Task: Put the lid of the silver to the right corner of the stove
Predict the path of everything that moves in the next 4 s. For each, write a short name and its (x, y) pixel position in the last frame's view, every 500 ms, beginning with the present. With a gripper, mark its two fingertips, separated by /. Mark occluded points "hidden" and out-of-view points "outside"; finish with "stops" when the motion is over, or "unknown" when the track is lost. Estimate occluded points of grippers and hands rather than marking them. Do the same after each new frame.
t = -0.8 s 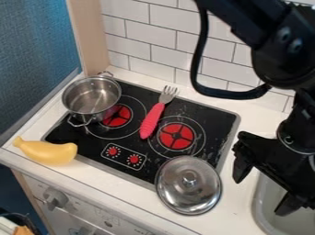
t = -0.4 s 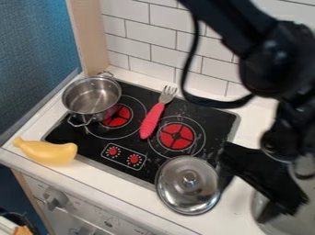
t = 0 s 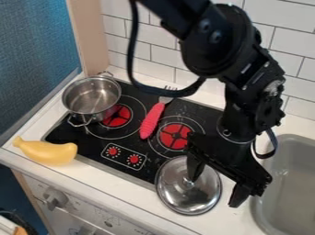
silver pot lid: (188, 185) (188, 185) (188, 185) (188, 184) (187, 178) (191, 165) (206, 134) (209, 122) (207, 121)
black robot gripper: (191, 182)/(231, 206) (175, 178)/(213, 200) (169, 185)/(205, 203) (178, 184)/(198, 194) (178, 178)/(195, 186) (181, 163)/(196, 171) (195, 132)/(210, 136) (201, 121)/(214, 123) (194, 119)/(214, 124)

